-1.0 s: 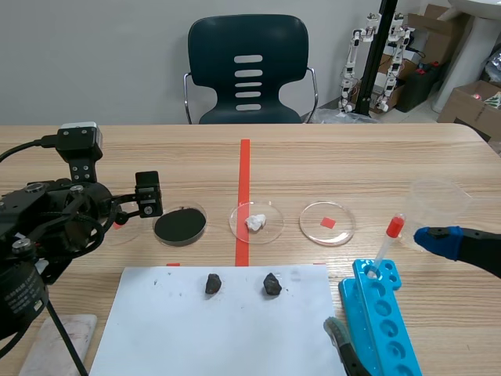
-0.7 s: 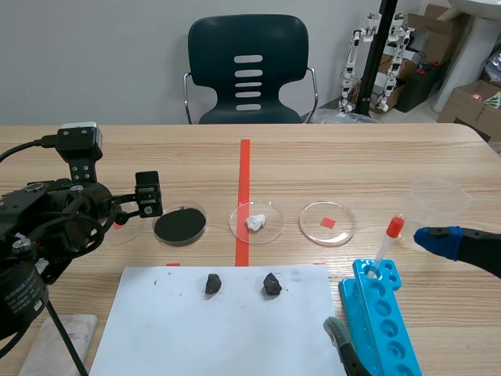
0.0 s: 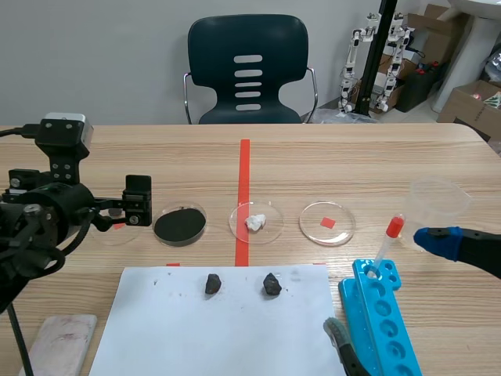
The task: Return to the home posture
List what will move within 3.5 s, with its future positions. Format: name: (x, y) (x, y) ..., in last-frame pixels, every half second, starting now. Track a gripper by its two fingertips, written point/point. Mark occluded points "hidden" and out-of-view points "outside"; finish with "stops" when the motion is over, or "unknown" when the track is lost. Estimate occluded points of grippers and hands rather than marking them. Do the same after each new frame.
left gripper: (53, 200)/(139, 210) (59, 207)/(142, 233) (51, 243)/(146, 296) (41, 235)/(139, 291) (28, 225)/(128, 279) stops

